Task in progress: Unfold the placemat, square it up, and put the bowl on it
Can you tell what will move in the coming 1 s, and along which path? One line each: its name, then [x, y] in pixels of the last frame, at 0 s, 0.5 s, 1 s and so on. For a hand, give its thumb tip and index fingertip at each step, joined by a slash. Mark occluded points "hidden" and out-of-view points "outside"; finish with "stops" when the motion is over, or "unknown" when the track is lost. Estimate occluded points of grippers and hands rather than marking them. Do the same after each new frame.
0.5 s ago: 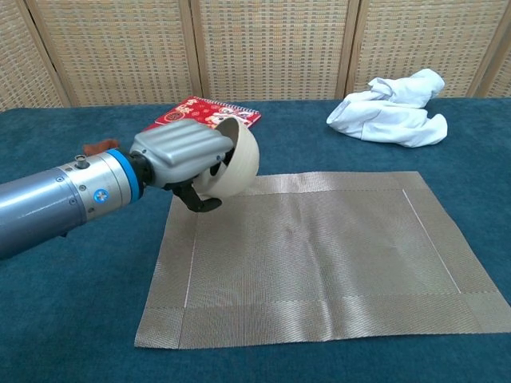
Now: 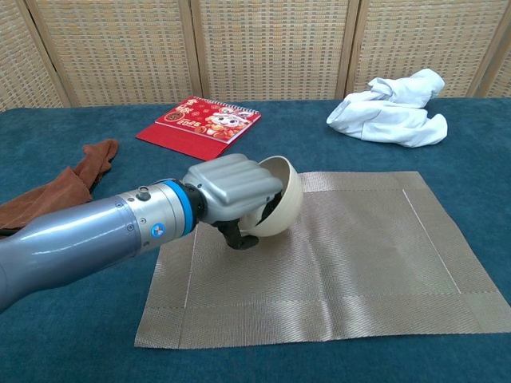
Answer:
cream bowl: [269, 197] [298, 205] [323, 228]
robot hand: [255, 240]/[259, 221] [277, 244]/[283, 224] [279, 233]/[293, 224]

